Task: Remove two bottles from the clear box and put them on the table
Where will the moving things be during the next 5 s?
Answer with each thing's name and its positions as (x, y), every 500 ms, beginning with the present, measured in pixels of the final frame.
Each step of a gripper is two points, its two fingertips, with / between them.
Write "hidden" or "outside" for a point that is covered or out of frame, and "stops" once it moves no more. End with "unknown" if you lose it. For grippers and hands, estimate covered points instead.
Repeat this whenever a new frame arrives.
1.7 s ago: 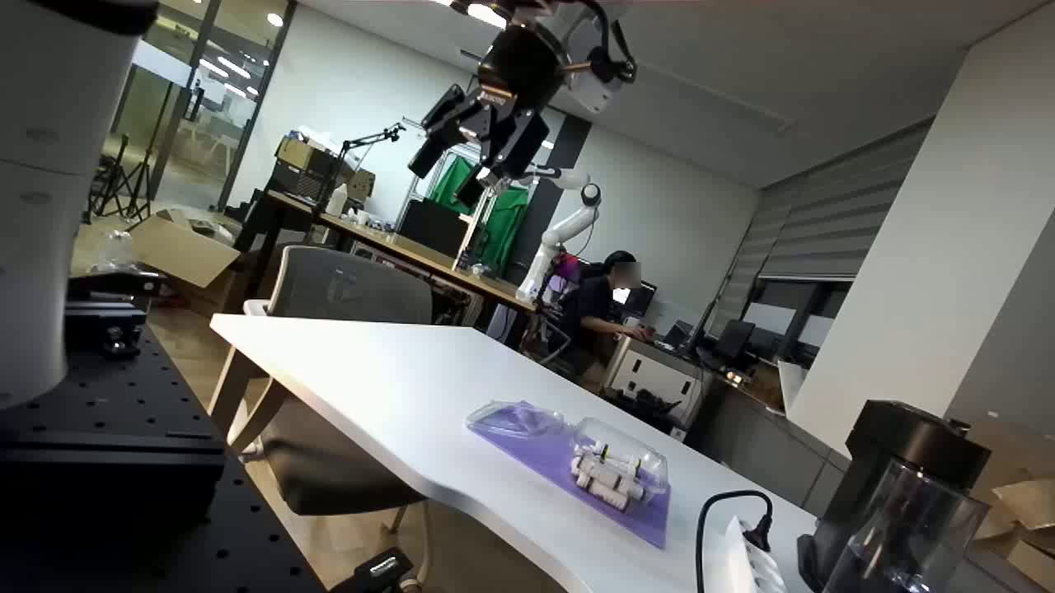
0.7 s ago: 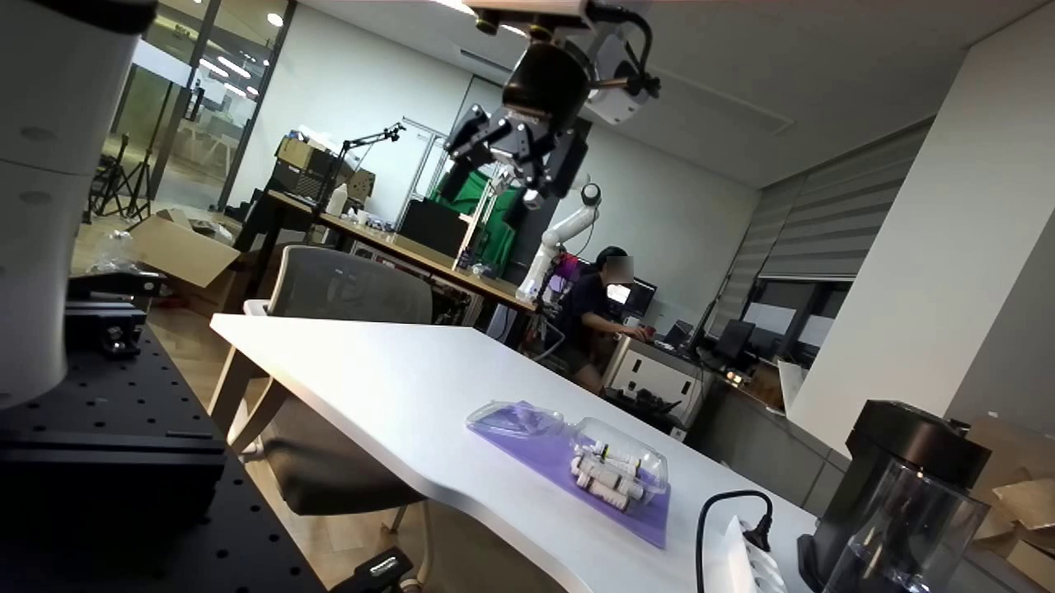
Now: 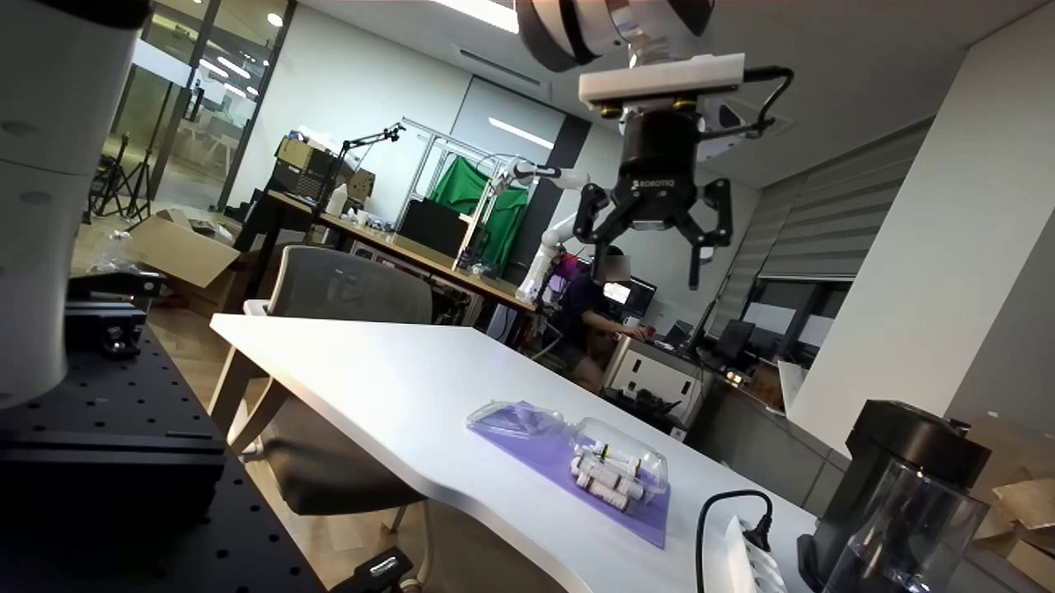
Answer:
gripper: (694, 288)/(606, 283) (703, 296)/(613, 291) (702, 296)/(613, 291) (710, 296)/(620, 293) (781, 306)/(700, 317) (777, 348)/(727, 354) (719, 374)/(695, 377) (717, 383)/(706, 381) (714, 384)/(705, 384) (680, 414)/(684, 430) (651, 442)/(655, 465)

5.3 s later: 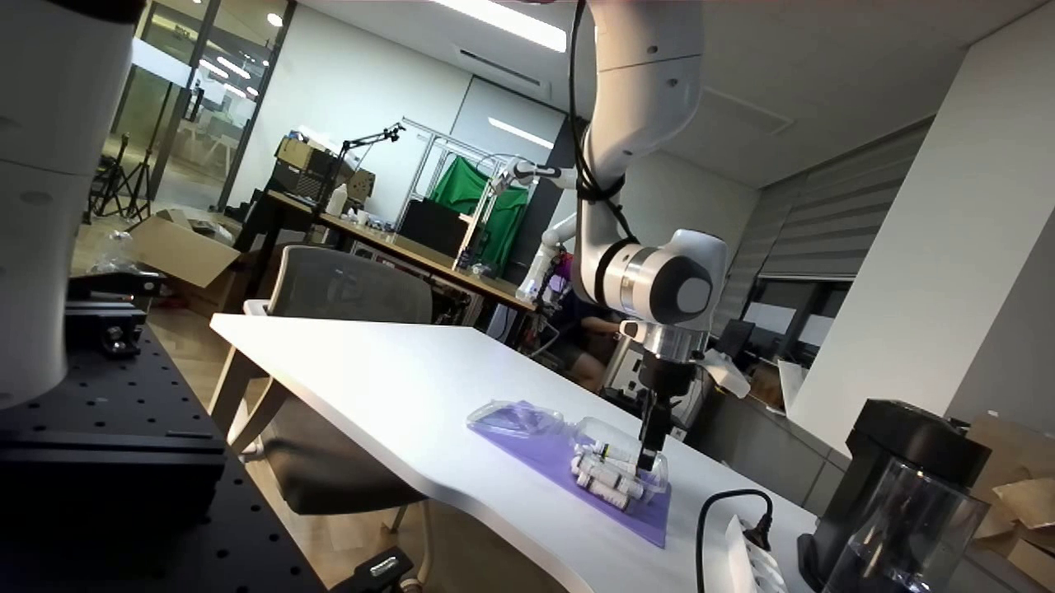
small white bottle: (622, 458) (622, 458) (622, 458) (623, 457) (626, 454) (630, 441) (620, 400) (588, 352) (485, 339) (412, 335) (409, 357)
gripper: (646, 441)/(647, 467) (630, 438)/(628, 465) (616, 447)/(614, 474) (614, 460)/(613, 475) (619, 464)/(619, 468) (623, 462)/(623, 462) (614, 431)/(614, 431) (583, 377)/(583, 377) (475, 360)/(475, 360) (393, 344)/(393, 344) (386, 372)/(386, 372)

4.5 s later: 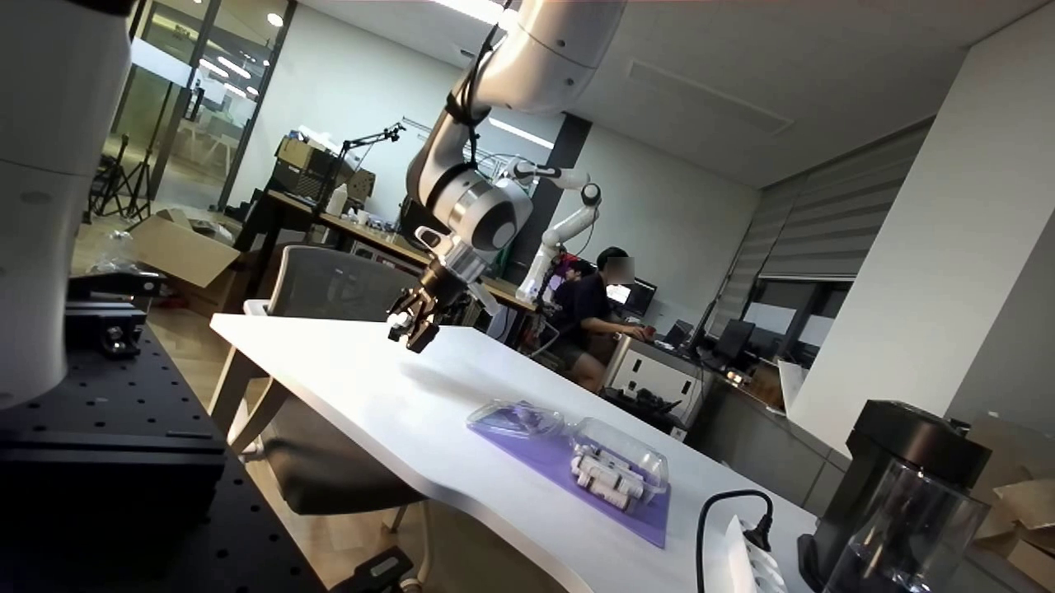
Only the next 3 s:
small white bottle: (407, 334) (409, 358) (411, 378) stops
gripper: (391, 347)/(391, 347) (387, 374)/(387, 374) (396, 390)/(396, 390) (402, 382)/(408, 396) (407, 373)/(423, 401) (407, 374)/(424, 402) (424, 363)/(442, 389)

